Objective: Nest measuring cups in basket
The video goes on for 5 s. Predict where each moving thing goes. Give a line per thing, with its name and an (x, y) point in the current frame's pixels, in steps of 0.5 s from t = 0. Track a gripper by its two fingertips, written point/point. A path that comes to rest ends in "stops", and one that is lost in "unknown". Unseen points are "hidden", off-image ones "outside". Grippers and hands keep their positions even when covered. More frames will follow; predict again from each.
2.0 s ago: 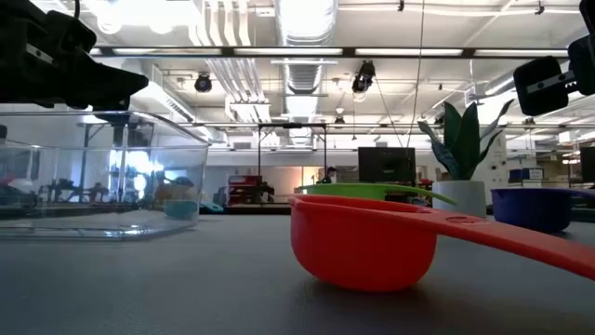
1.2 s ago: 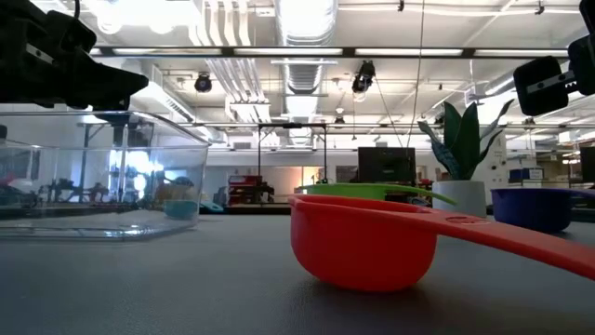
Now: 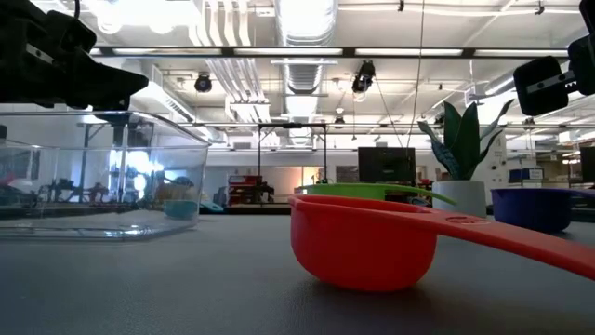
green measuring cup: (355, 205) (355, 205) (355, 205) (355, 205) (355, 205) (355, 205) (355, 205) (342, 193) (326, 178) (262, 140) (9, 6)
robot's left gripper: (145, 83)/(145, 83) (145, 83)/(145, 83) (146, 77)/(145, 77) (158, 45)/(155, 43) (216, 44)/(206, 34) (265, 45)/(251, 33) (322, 72)/(307, 70) (353, 168)/(341, 179) (352, 195)/(347, 201) (279, 96)/(279, 96) outside

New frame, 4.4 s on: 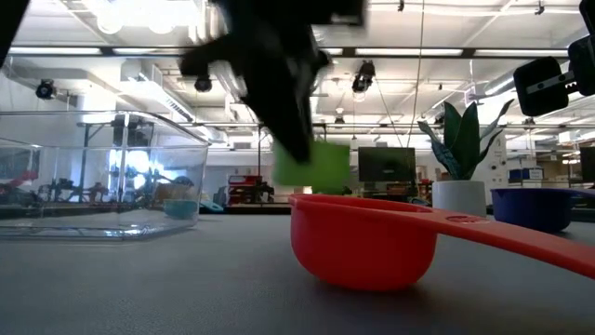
green measuring cup: (312, 167) (60, 32) (7, 7) hidden hidden hidden hidden hidden hidden hidden hidden
robot's left gripper: (304, 145)/(303, 145) outside outside outside outside outside outside outside outside outside outside
robot's right gripper: outside outside outside outside outside outside outside outside outside outside (464, 11)/(464, 11)

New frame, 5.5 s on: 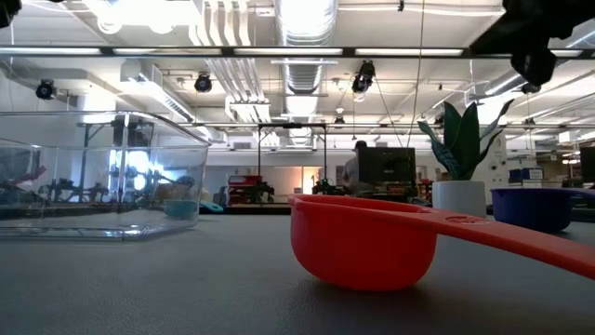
purple measuring cup: (536, 208) (536, 208) (536, 208) (536, 208) (470, 166) (387, 112) (325, 78) (293, 71) (261, 65) (261, 67) (255, 70)
robot's left gripper: outside outside outside outside outside outside outside (191, 7)/outside (227, 20)/outside (244, 26)/(253, 22) (242, 36)/(242, 36)
robot's right gripper: (460, 59)/(460, 59) (526, 144)/(531, 149) (537, 164)/(549, 166) (546, 188)/(555, 190) (508, 160)/(508, 160) (393, 79)/(393, 79) (319, 53)/(319, 53) (282, 54)/(282, 54) (275, 50)/(275, 50) stops

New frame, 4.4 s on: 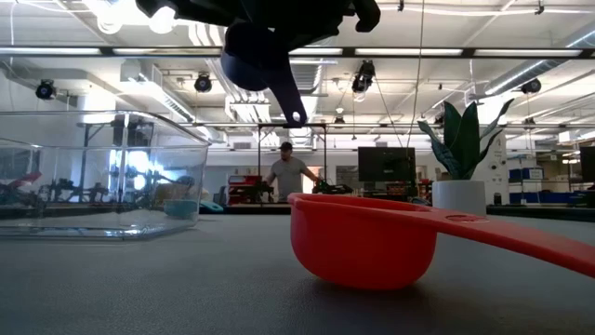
purple measuring cup: (260, 65) (261, 74) (228, 52) (82, 5) hidden hidden hidden hidden hidden hidden hidden
robot's left gripper: (244, 24)/(257, 17) (244, 37)/(244, 37) (216, 5)/(216, 5) outside outside outside outside outside outside outside outside
robot's right gripper: (275, 51)/(275, 51) (275, 52)/(275, 52) outside outside outside outside outside outside stops

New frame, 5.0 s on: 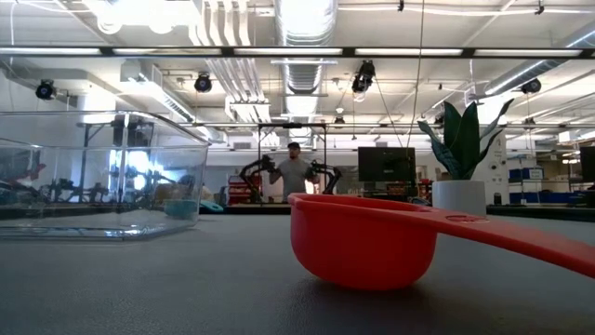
green measuring cup: hidden hidden hidden hidden (26, 176) (26, 176) (26, 176) (21, 158) (11, 157) (16, 136) (33, 93)
orange measuring cup: hidden hidden hidden hidden (25, 183) (25, 183) (25, 183) (21, 165) (13, 165) (19, 157) (35, 135)

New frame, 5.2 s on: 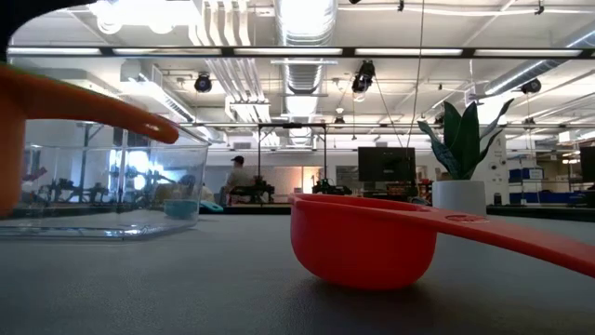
green measuring cup: (39, 75) (63, 134) (73, 157) (73, 157) (80, 160) (82, 164) (84, 170) (87, 171) (90, 176) (77, 182) (80, 179)
purple measuring cup: (19, 17) (9, 105) (6, 140) (6, 140) (13, 142) (16, 151) (22, 154) (24, 154) (31, 156) (43, 162) (46, 159)
orange measuring cup: (42, 126) (58, 154) (65, 165) (65, 165) (71, 166) (77, 170) (78, 179) (80, 179) (76, 181) (38, 183) (39, 178)
robot's right gripper: outside outside outside (193, 131)/(193, 131) (160, 178)/(160, 178) (138, 191)/(138, 191) (153, 186)/(153, 186) (164, 144)/(164, 144) (127, 171)/(127, 171) (108, 154)/(108, 154) (153, 89)/(153, 89)

